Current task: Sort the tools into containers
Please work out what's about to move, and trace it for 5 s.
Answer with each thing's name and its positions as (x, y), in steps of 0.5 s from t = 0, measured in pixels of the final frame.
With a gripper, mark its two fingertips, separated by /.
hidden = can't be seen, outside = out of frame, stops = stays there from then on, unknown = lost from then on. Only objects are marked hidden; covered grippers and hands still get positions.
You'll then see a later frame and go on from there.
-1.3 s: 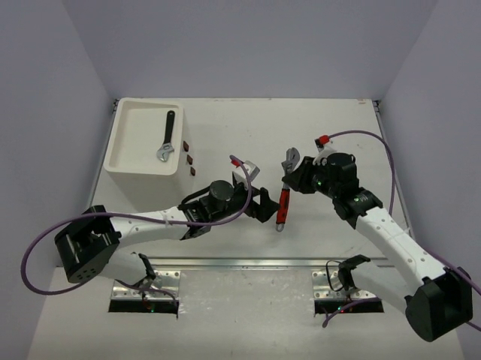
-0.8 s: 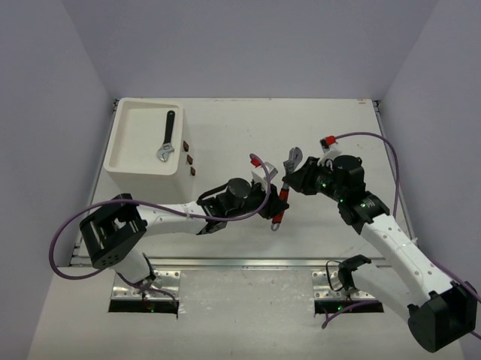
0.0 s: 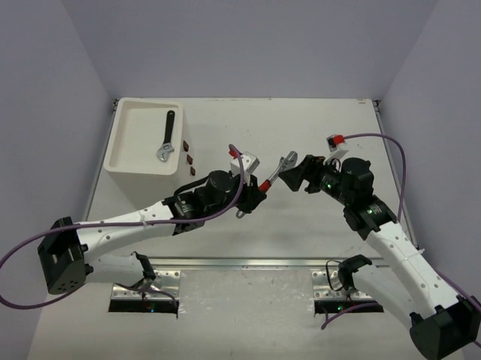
red-handled adjustable wrench: (268, 182) (235, 151) (195, 142) (156, 133) (140, 130) (139, 129) (137, 128) (136, 128) (136, 129) (138, 131) (140, 131)
robot's left gripper: (263, 190)/(265, 191) (231, 159)/(234, 159) (148, 121)/(151, 120) (143, 134)/(146, 134) (137, 141)/(140, 141) (138, 139)/(141, 139) (139, 138)/(141, 138) (136, 138)/(140, 137) (121, 134)/(140, 124) (131, 133)/(143, 128) (138, 130)/(140, 129)
robot's right gripper: (281, 173)/(298, 172) (290, 173)/(311, 171) (294, 176)/(317, 174) (294, 178)/(317, 174) (293, 179)/(316, 174) (292, 180)/(315, 175) (291, 181)/(313, 175) stops

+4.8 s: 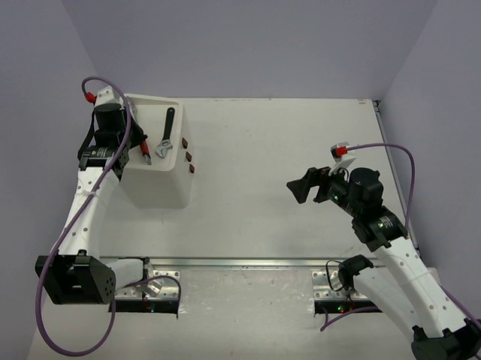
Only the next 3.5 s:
red-handled adjustable wrench: (139, 131) (142, 131) (149, 129) stops
robot's left gripper: (137, 130)/(139, 130) (140, 130)/(143, 129) (146, 127)/(159, 125) (143, 123)/(167, 121) (106, 139)/(138, 127) (78, 174)/(111, 158) (84, 189)/(116, 175) (99, 185)/(130, 173)
robot's right gripper: (289, 182)/(311, 177) (289, 183)/(311, 177) (289, 184)/(311, 178) (289, 184)/(311, 178) (303, 178)/(329, 175) (333, 179)/(364, 176) (338, 187)/(371, 184) (332, 188)/(363, 185)

